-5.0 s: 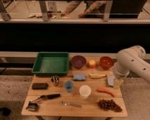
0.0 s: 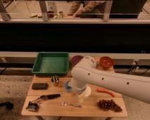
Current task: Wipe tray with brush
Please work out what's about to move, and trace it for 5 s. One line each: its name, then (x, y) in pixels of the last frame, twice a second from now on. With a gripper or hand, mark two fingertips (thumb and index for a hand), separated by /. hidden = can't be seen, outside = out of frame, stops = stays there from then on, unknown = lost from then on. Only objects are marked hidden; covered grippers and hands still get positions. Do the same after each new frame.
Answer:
human hand on the left: (71, 15)/(68, 15) (72, 16)/(69, 16) (72, 16)/(69, 16) (73, 16)/(70, 16) (73, 16)/(71, 16) (74, 16)/(71, 17) (75, 17)/(72, 17) (75, 17)/(73, 17) (76, 17)/(73, 17) (77, 17)/(74, 18) (77, 18)/(75, 18)
robot's right gripper: (80, 102)/(69, 85) (71, 104)/(60, 88) (64, 107)/(53, 90) (60, 107)/(49, 92) (54, 109)/(43, 94) (50, 109)/(39, 94) (49, 109)/(38, 95) (47, 110)/(37, 95) (46, 110)/(36, 95) (46, 110)/(35, 96) (45, 111)/(35, 97)

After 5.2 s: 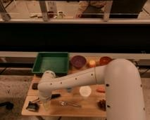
human hand on the left: (79, 17)/(76, 18) (78, 17)/(75, 18) (77, 17)/(74, 18) (76, 17)/(73, 18) (75, 17)/(71, 17) (74, 17)/(70, 17) (73, 17)/(69, 17) (71, 17)/(68, 17) (70, 17)/(66, 17) (69, 17)/(65, 17) (69, 17)/(64, 17)
robot's right gripper: (46, 110)/(36, 96) (44, 110)/(34, 96) (44, 108)/(34, 95) (44, 106)/(36, 97) (41, 102)/(40, 100) (40, 102)/(39, 101) (41, 103)/(39, 101) (40, 103)/(39, 101) stops

